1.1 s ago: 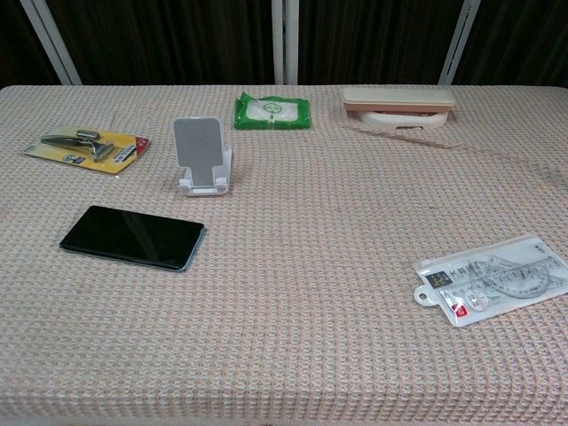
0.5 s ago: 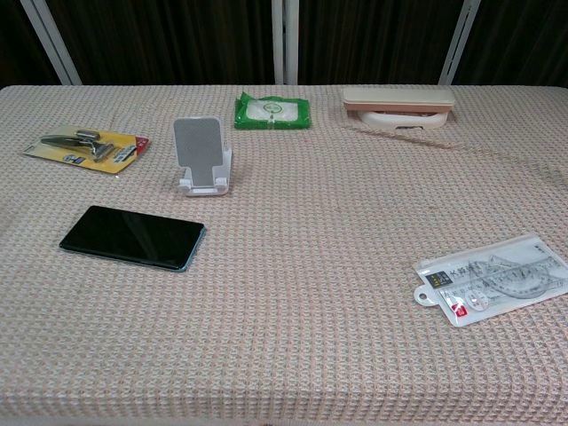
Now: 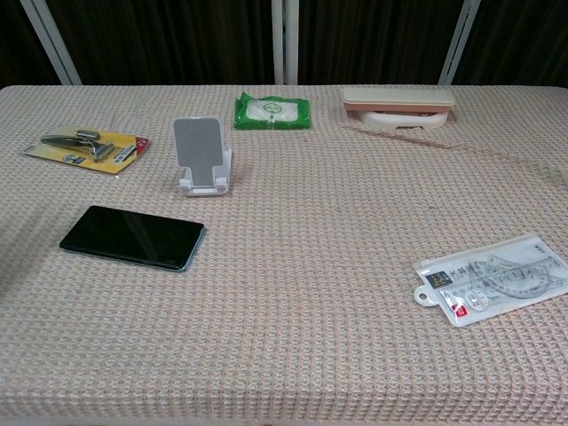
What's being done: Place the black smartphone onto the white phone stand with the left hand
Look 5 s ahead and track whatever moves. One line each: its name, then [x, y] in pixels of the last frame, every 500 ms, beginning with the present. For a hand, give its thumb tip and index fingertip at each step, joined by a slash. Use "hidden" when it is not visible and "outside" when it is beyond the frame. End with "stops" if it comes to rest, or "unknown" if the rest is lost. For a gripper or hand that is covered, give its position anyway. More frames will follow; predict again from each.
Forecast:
black smartphone: [133, 238] [133, 238] [133, 238] [133, 238] [133, 238] [127, 231] [118, 223] [89, 163] [98, 107] [152, 102] [189, 108]
left robot hand: outside [50, 284]/[108, 188] [85, 277]/[150, 198] [98, 267]/[158, 205] [102, 267]/[154, 215] [98, 258]/[148, 207] [90, 251]/[138, 198] [53, 181]/[113, 134] [53, 104]/[123, 73] [113, 88]/[179, 69] [156, 90]/[219, 76]

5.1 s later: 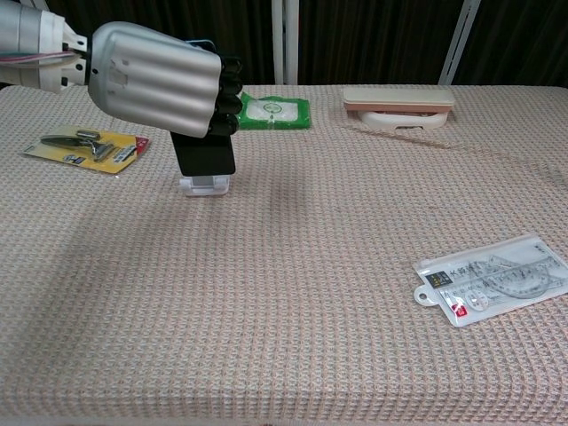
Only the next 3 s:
black smartphone: [196, 109] [196, 116] [196, 124] [194, 124] [187, 124] [194, 124] [195, 124]
left robot hand: [165, 91]/[227, 77] [166, 96]/[228, 84] [164, 103]/[228, 90] [159, 97]/[228, 83] [139, 82]/[199, 65] [47, 40]/[112, 17] outside

